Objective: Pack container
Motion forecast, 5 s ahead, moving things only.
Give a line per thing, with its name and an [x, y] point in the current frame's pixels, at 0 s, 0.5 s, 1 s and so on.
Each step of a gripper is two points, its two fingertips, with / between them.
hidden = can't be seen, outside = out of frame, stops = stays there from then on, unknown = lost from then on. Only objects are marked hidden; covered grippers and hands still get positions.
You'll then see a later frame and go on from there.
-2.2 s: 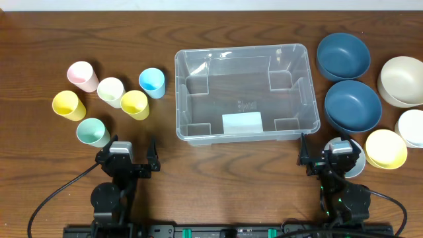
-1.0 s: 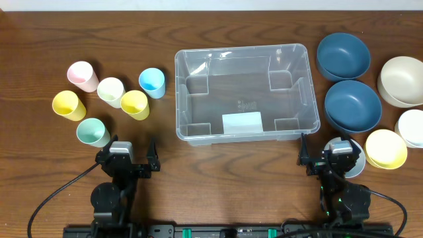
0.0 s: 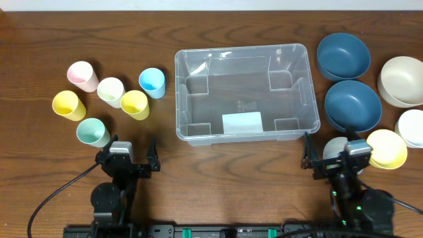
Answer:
clear plastic bin: [246, 94] [246, 94] [246, 94] [246, 94] [243, 94] [239, 94] [235, 94] stops
robot's right gripper: [307, 134]/[346, 127] [304, 116]/[342, 113] [322, 111]/[349, 119] [329, 115]/[349, 125] [324, 112]/[346, 121] [308, 111]/[330, 120] [315, 98]/[345, 110] [329, 88]/[354, 96] [316, 105]/[339, 114] [317, 111]/[334, 116] [325, 112]/[331, 115]

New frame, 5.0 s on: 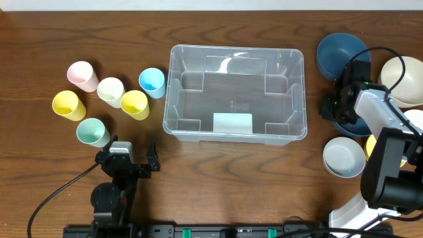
dark blue bowl: [358, 110] [366, 111] [335, 66] [298, 48] [274, 63] [272, 71] [272, 73] [271, 75] [268, 82] [266, 89] [266, 89]
small yellow bowl: [385, 151] [389, 157] stops
robot's right gripper: [325, 112]/[331, 115] [340, 100]/[340, 100] [325, 78]/[325, 78] [250, 63]/[250, 63] [243, 81]/[243, 81] [242, 86]/[242, 86] [243, 88]/[243, 88] [243, 92]/[243, 92] [238, 94]/[250, 89] [239, 93]/[251, 87] [238, 81]/[251, 75]

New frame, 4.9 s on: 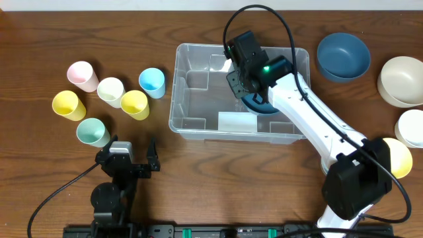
dark blue bowl: [343, 58] [343, 58] [343, 58] [343, 58] [343, 58] [345, 64] [349, 64] [348, 46] [332, 34] [271, 52] [267, 84]
robot's right gripper: [237, 81]/[249, 75] [295, 54]/[313, 54] [344, 53]/[360, 57] [324, 68]/[337, 69] [321, 68]/[334, 67] [321, 70]/[327, 70] [325, 67]/[325, 67] [339, 38]/[339, 38] [298, 31]/[298, 31] [245, 67]/[245, 67] [248, 93]/[248, 93]

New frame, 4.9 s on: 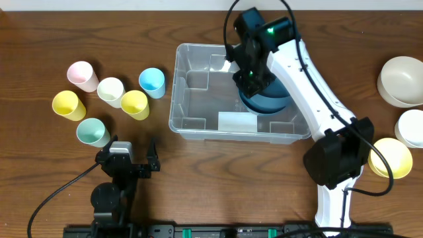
large cream bowl: [403, 81] [403, 81] [403, 81] [403, 81] [403, 81] [403, 81] [392, 75] [364, 58] [336, 41] [312, 45] [292, 62]
small white bowl: [414, 129] [414, 129] [414, 129] [414, 129] [414, 129] [414, 129] [416, 135] [418, 149] [421, 163] [422, 169] [422, 169]
robot's right gripper: [249, 92]/[249, 92] [238, 91]/[251, 83] [246, 63]/[263, 54] [371, 23]/[398, 31] [383, 49]/[406, 58] [378, 69]/[396, 77] [380, 78]/[381, 79] [375, 71]/[375, 71] [332, 12]/[332, 12] [263, 64]/[263, 64] [255, 81]/[255, 81]

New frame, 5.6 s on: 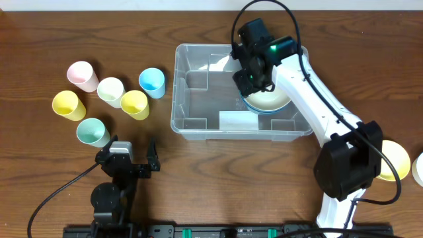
robot's right gripper: [239, 89]/[255, 82] [234, 86]/[247, 79] [270, 68]/[272, 68] [285, 59]/[286, 59] [293, 64]/[293, 64] [290, 71]/[291, 71] [293, 54]/[312, 50] [340, 65]/[368, 71] [356, 85]/[380, 96] [340, 121]/[361, 133] [330, 135]/[341, 146]

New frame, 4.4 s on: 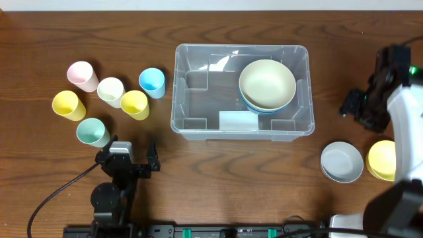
small grey bowl: [342, 162] [342, 162] [347, 156] [346, 111] [345, 66] [285, 37] [237, 57] [216, 71] [213, 82] [211, 88] [211, 88]
robot's right gripper: [342, 115]/[364, 127] [330, 134]/[344, 146] [333, 136]/[335, 139] [340, 107]/[340, 107] [341, 59]/[341, 59] [254, 47]/[254, 47] [202, 71]/[202, 71] [200, 83]/[200, 83] [199, 86]/[205, 82] [219, 69]/[232, 63] [348, 76]/[369, 88]

